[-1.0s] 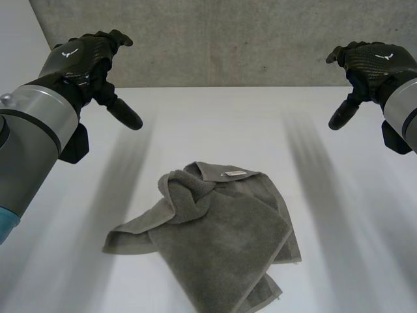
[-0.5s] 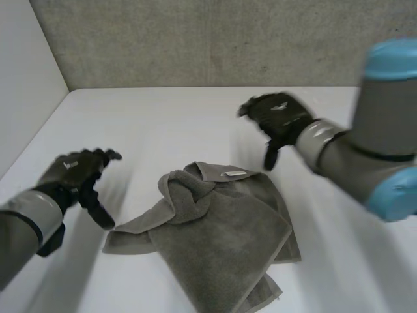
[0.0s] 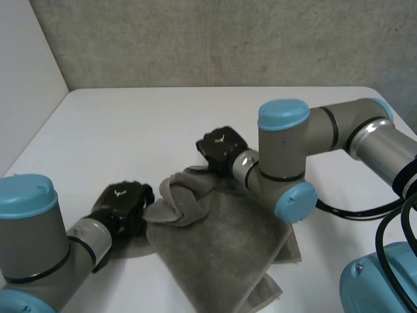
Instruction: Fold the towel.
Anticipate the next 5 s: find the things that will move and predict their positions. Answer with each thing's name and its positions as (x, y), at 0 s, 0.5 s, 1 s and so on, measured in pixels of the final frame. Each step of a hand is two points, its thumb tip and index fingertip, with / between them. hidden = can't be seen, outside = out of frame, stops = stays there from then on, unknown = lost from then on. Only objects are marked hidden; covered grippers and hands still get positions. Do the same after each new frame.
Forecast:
gray towel: (215, 233) (184, 126) (194, 158) (210, 142) (230, 71) (227, 97) (220, 120) (220, 89) (220, 59) (228, 148) (231, 178)
left robot hand: (141, 228)/(150, 201) (91, 99)/(93, 76) (103, 177)/(111, 150) (70, 148)/(82, 115) outside (121, 150)/(130, 132) (109, 120)/(116, 102) (89, 71)/(93, 53) (68, 22)/(70, 3) (92, 143)/(102, 121) (117, 161)/(129, 142)
right robot hand: (215, 173)/(203, 158) (282, 39)/(272, 28) (302, 143)/(288, 129) outside outside (331, 145)/(321, 128) outside outside outside (398, 132)/(386, 118) (367, 138)/(356, 125)

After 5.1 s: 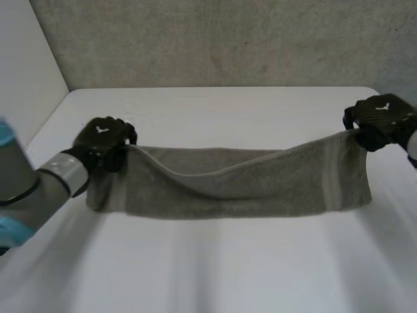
gray towel: (231, 181) (228, 174) (228, 178) (240, 180) (261, 185) (267, 187) (227, 185) (226, 186) (219, 189) (213, 192) (208, 194)
left robot hand: (122, 160)/(134, 142) (132, 153)/(141, 134) (130, 170)/(140, 111) (125, 170)/(130, 103) (125, 171)/(127, 103) (125, 172)/(125, 103) (126, 174)/(127, 106) (133, 181)/(136, 113) (152, 194)/(157, 128) (170, 207)/(179, 143) (185, 218)/(196, 155)
right robot hand: (359, 139)/(348, 127) (350, 155)/(339, 136) (362, 170)/(345, 119) (379, 170)/(363, 122) (392, 164)/(381, 132) (360, 167)/(351, 146) (208, 201)/(192, 172) (287, 209)/(270, 178) (272, 213)/(254, 175) (257, 216)/(237, 171) (245, 218)/(223, 169)

